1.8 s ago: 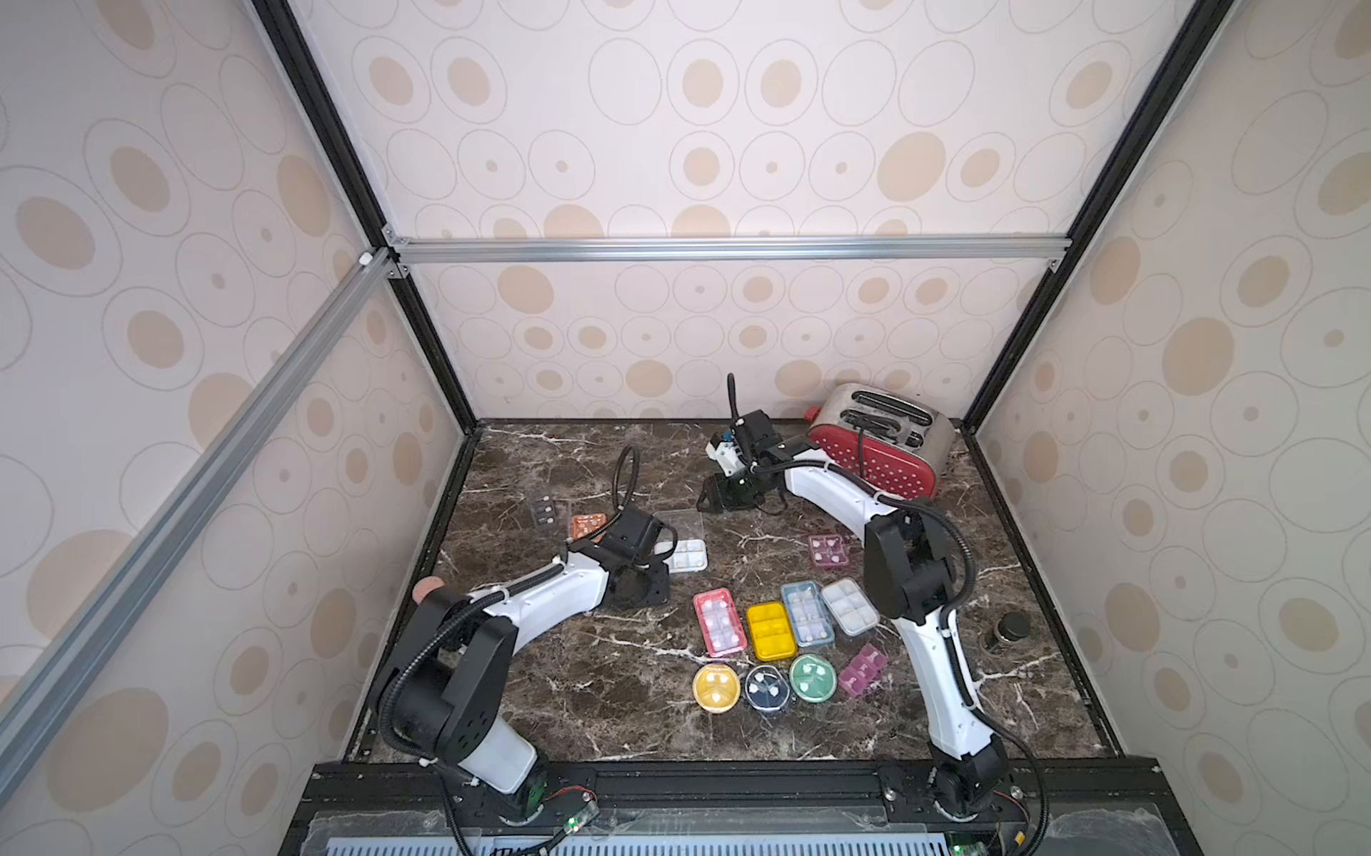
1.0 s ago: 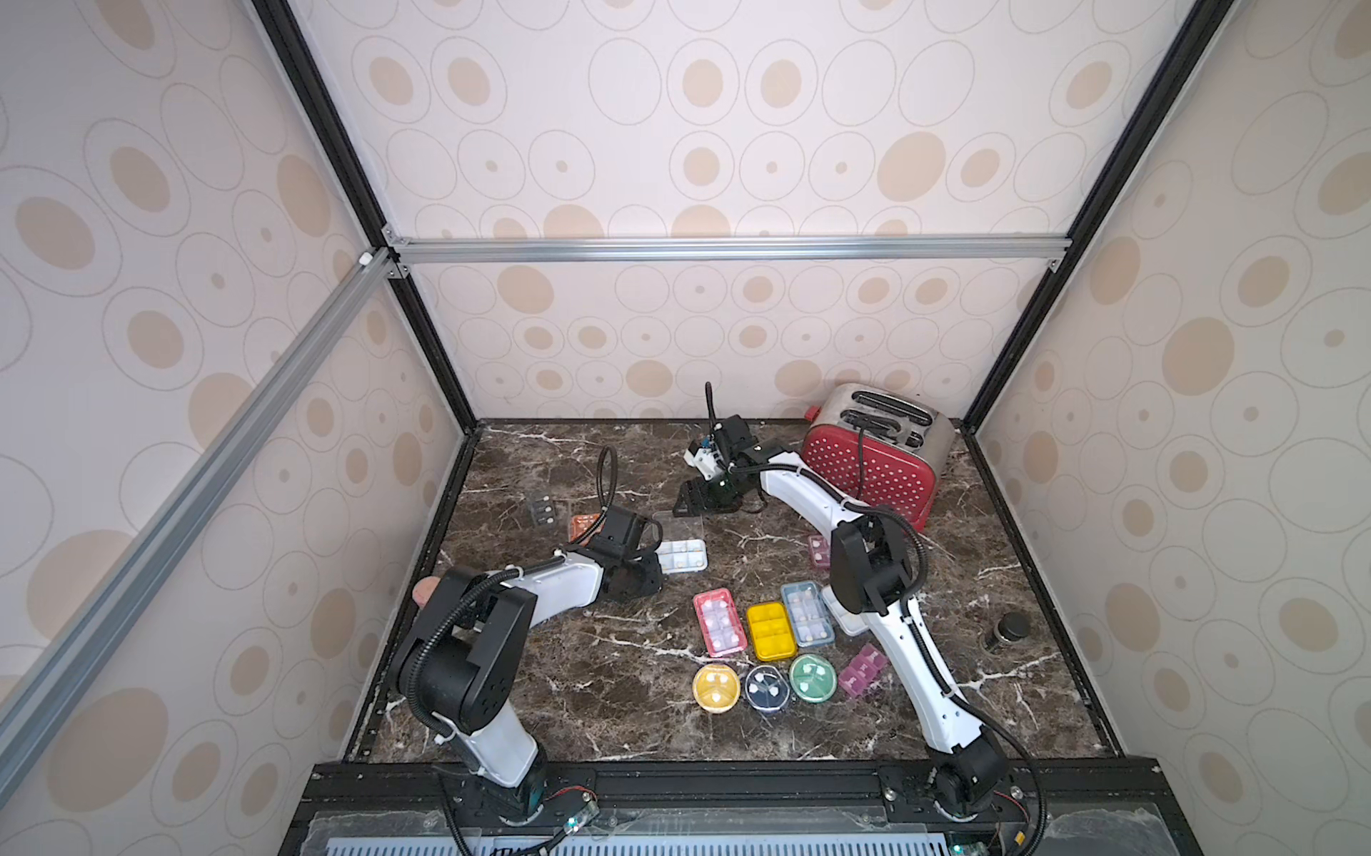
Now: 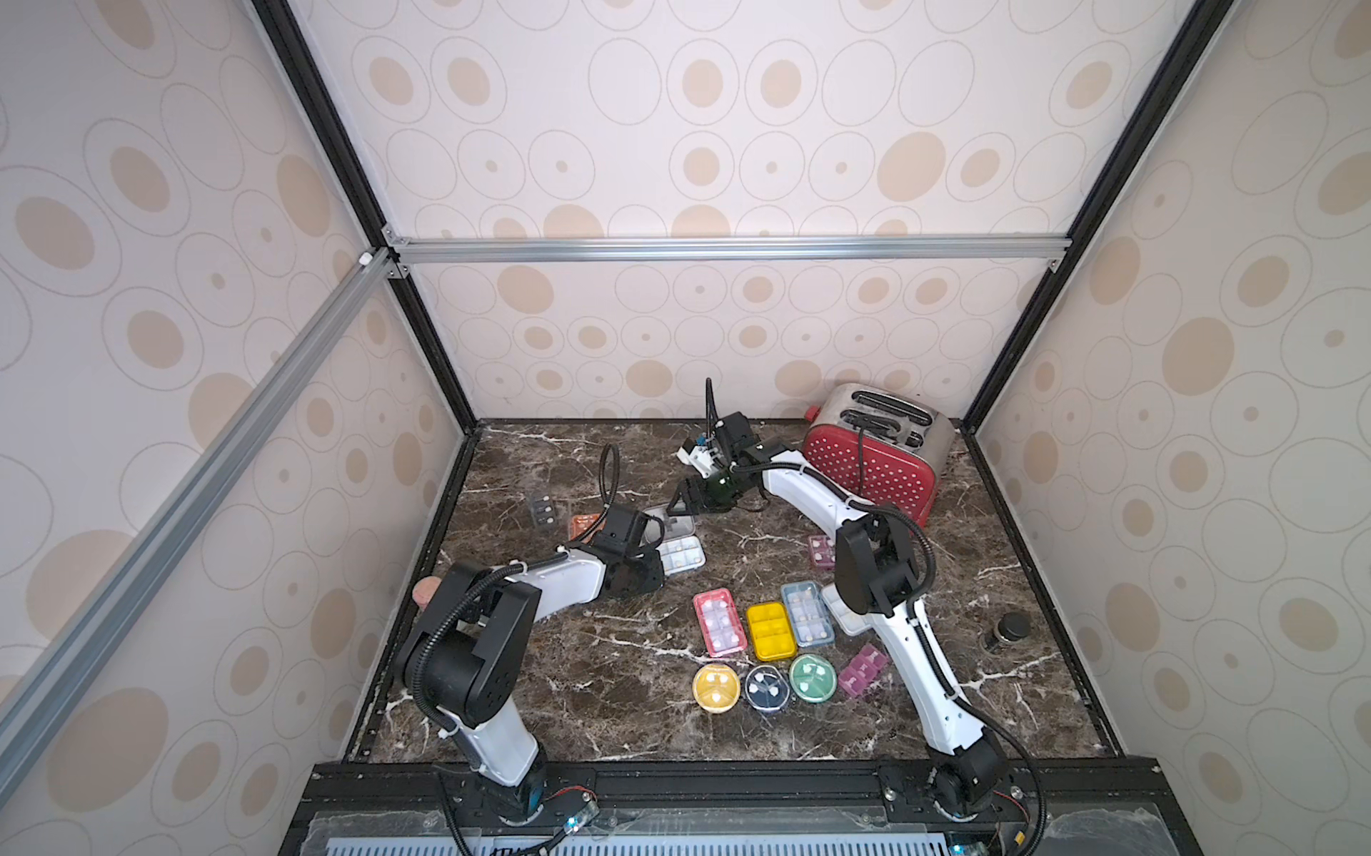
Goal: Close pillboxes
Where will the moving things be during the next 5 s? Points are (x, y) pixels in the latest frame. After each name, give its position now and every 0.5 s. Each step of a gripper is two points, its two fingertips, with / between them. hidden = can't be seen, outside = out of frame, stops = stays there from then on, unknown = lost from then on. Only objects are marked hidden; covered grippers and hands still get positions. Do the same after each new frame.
white rectangular pillbox: (681, 554) (677, 552) (675, 552) (675, 553) (674, 555) (673, 556) (709, 561) (752, 564) (777, 563) stops
robot's left gripper: (645, 580)/(660, 577) (644, 580)/(660, 577) (639, 603)/(662, 596) (631, 576)/(664, 562) (631, 568)/(660, 557) (642, 558)/(666, 548) (680, 554)/(703, 546) (736, 561)/(757, 554) (755, 558)/(778, 551) (746, 561)/(776, 555) (646, 545)/(680, 539)
robot's right gripper: (667, 513)/(688, 512) (664, 514)/(680, 514) (674, 523)/(694, 521) (672, 543)/(696, 539) (677, 551)/(696, 547) (675, 552)/(695, 548) (708, 566)/(731, 563) (762, 564)/(785, 563) (778, 564)/(806, 563) (775, 553)/(807, 550) (724, 549)/(752, 545)

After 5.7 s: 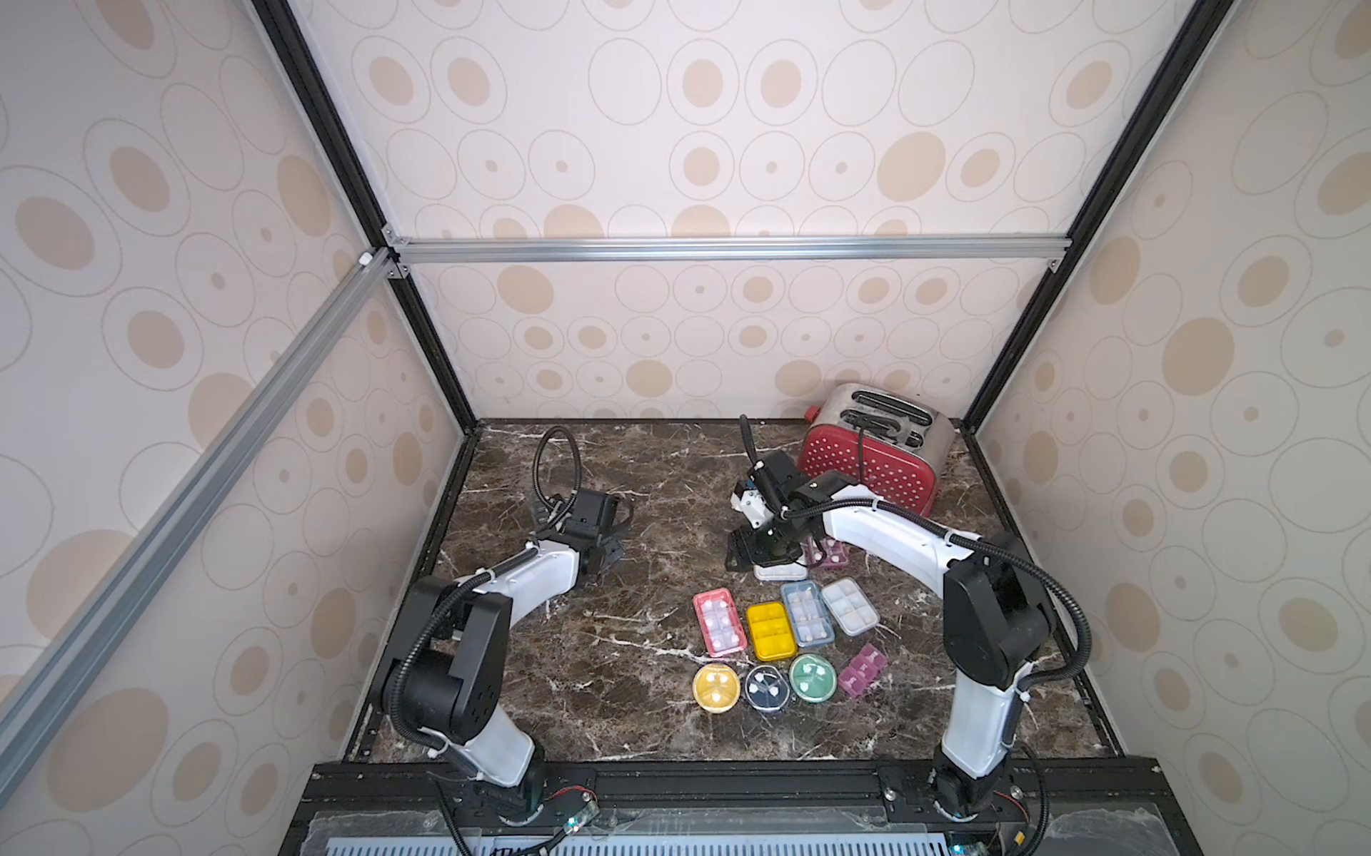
robot's left gripper: (579, 563)/(605, 545) (579, 551)/(599, 533) (578, 542)/(596, 527) (582, 546)/(602, 529) (586, 544)/(607, 527) (562, 517)/(597, 501) (550, 494)/(583, 486) (551, 496)/(576, 491) (547, 508)/(567, 506) (550, 510)/(559, 509) (554, 510)/(556, 510)

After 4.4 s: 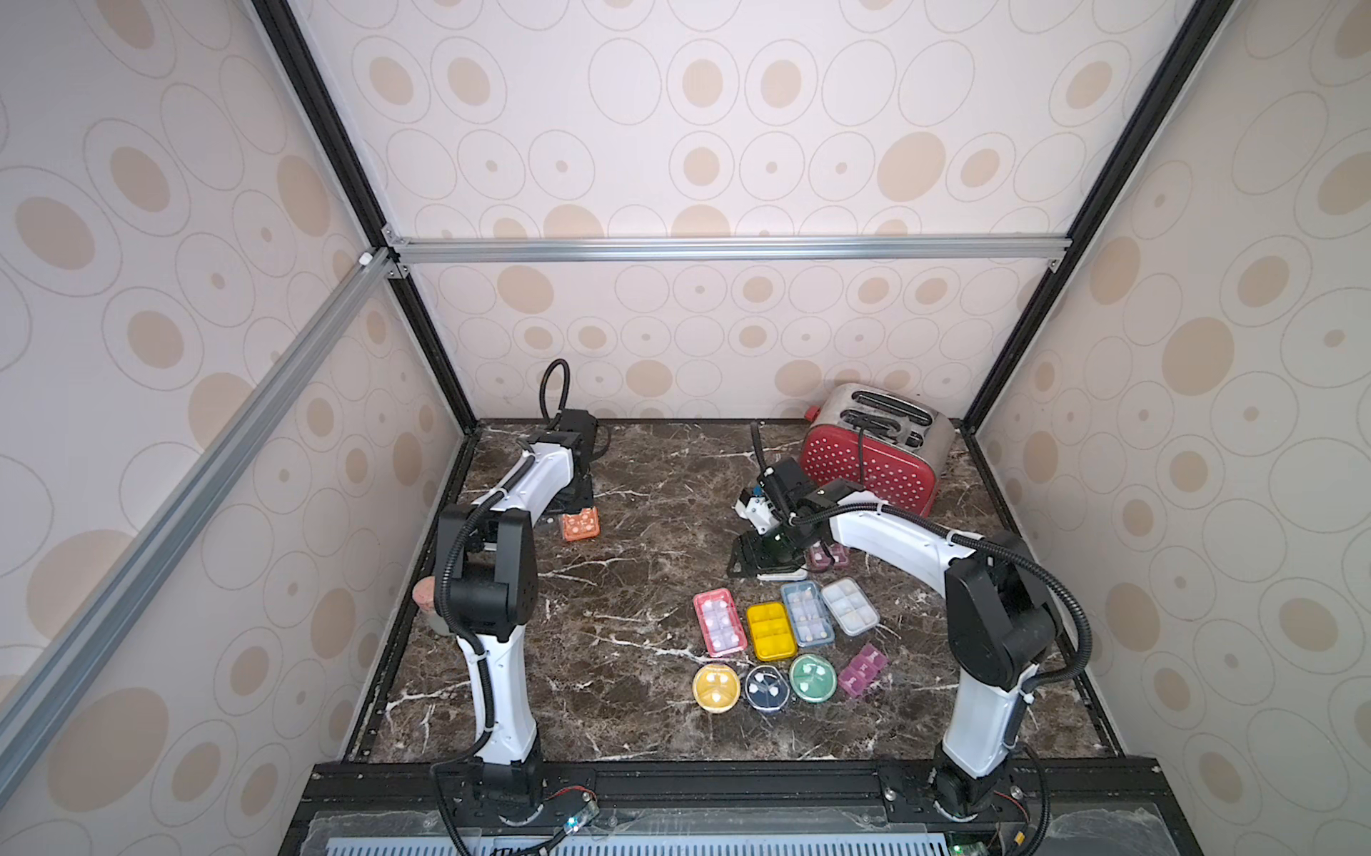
orange square pillbox: (580, 524) (578, 524) (593, 521) (650, 522) (690, 526) (688, 547) (688, 559) stops
robot's left gripper: (550, 509)/(560, 509) (553, 510)/(557, 509) (561, 510)/(562, 510) (633, 500)/(634, 500) (671, 496)/(672, 497) (665, 526)/(666, 526) (666, 540)/(667, 541) (666, 543)/(677, 546) (676, 548)/(687, 551) (695, 559)/(710, 561) (674, 532)/(694, 531)
robot's right gripper: (730, 573)/(756, 571) (731, 573)/(757, 570) (735, 571)/(762, 569) (757, 557)/(784, 559) (754, 557)/(775, 561) (719, 548)/(730, 552) (708, 554)/(715, 558) (706, 560)/(711, 562) (707, 560)/(709, 561) (709, 563)/(713, 565) (706, 556)/(723, 562)

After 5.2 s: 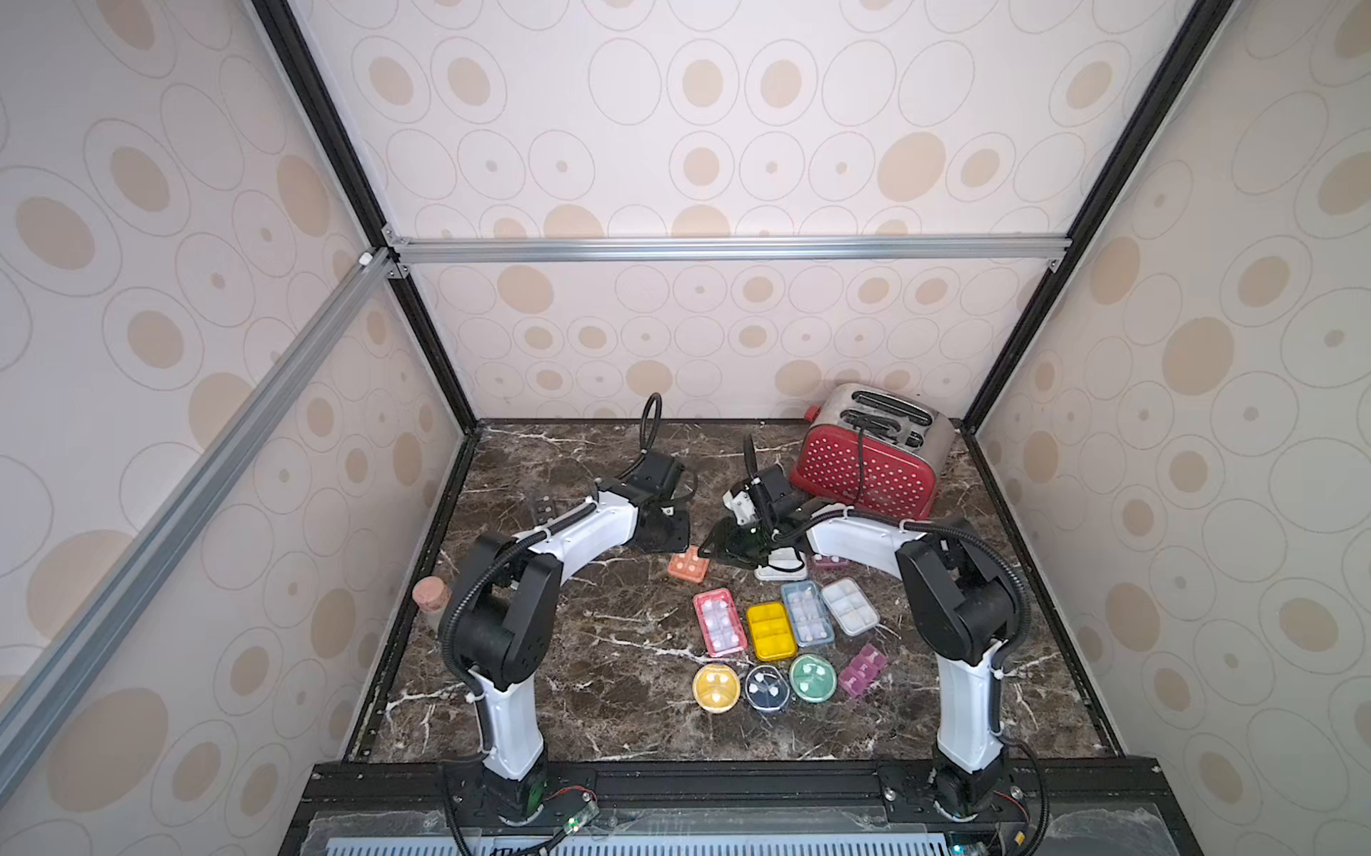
orange square pillbox: (688, 565) (688, 563) (688, 563) (688, 563) hidden hidden hidden (719, 566) stops
robot's left gripper: (666, 544)/(686, 542) (667, 555)/(683, 554) (672, 554)/(686, 553) (625, 536)/(646, 533) (581, 561)/(601, 554) (582, 561)/(602, 554) (580, 562)/(603, 554) (573, 561)/(597, 553) (563, 535)/(596, 525) (507, 513)/(538, 501) (510, 503)/(530, 496)
robot's right gripper: (699, 554)/(717, 560) (699, 563)/(712, 568) (702, 563)/(713, 567) (686, 549)/(718, 525) (682, 590)/(700, 549) (685, 582)/(702, 550) (692, 567)/(719, 547) (714, 576)/(747, 568) (706, 579)/(751, 571) (689, 557)/(733, 551) (695, 576)/(736, 569)

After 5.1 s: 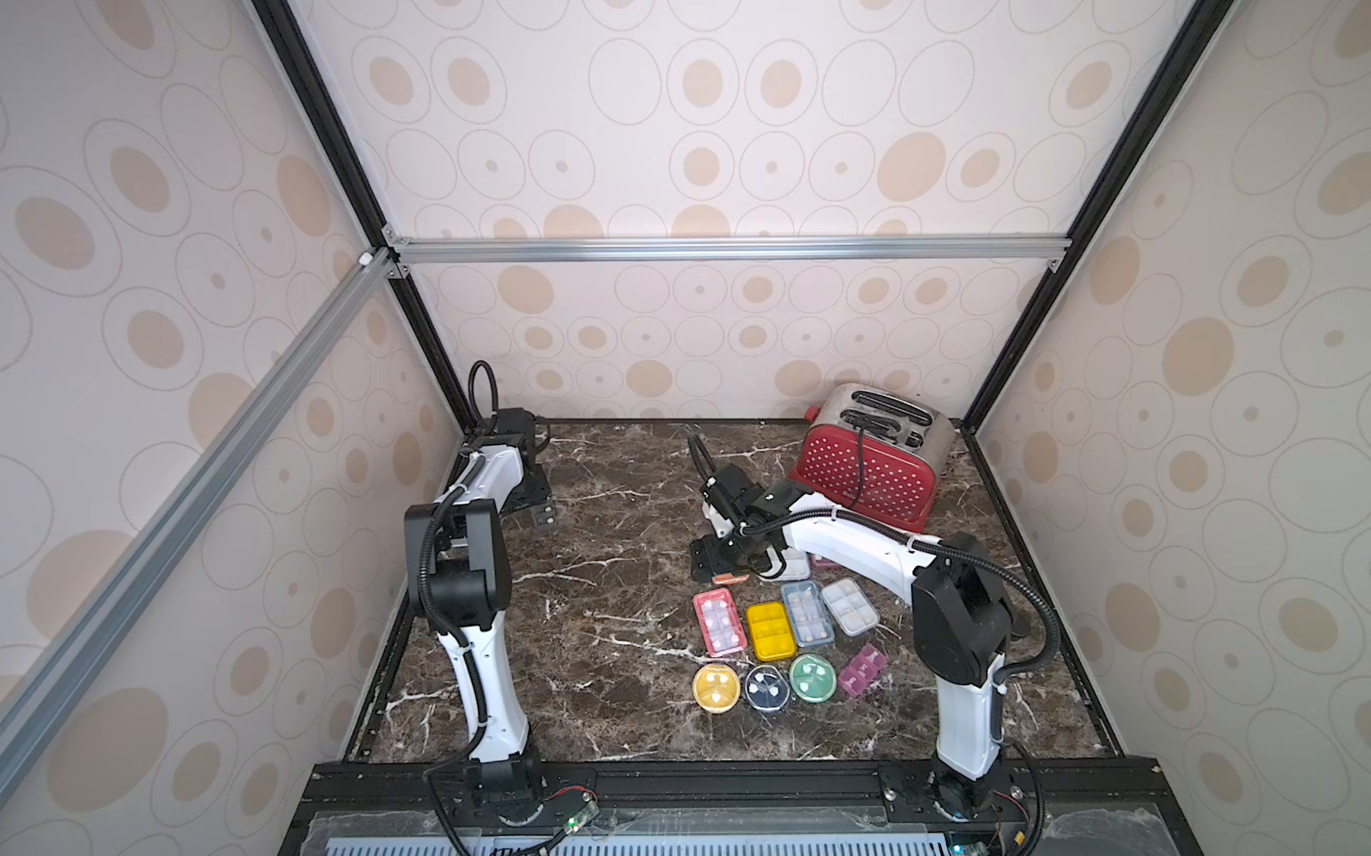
small transparent pillbox: (546, 514) (545, 514) (541, 514) (543, 525) (574, 556) (614, 575) (629, 578) (634, 578) (632, 576) (623, 574) (621, 574)
robot's left gripper: (509, 507)/(529, 500) (519, 507)/(527, 505) (523, 506)/(527, 505) (536, 525)/(537, 524) (567, 542)/(569, 542) (607, 566)/(609, 565) (617, 570)/(622, 569) (612, 567)/(632, 562) (601, 549)/(620, 544) (597, 580)/(606, 575) (607, 588)/(615, 584)
robot's right gripper: (695, 575)/(736, 569) (694, 574)/(734, 569) (692, 575)/(732, 570) (686, 574)/(726, 569) (684, 573)/(724, 568) (681, 574)/(720, 570) (646, 590)/(686, 587) (628, 598)/(668, 600) (625, 590)/(658, 594) (609, 583)/(644, 592) (613, 583)/(642, 590)

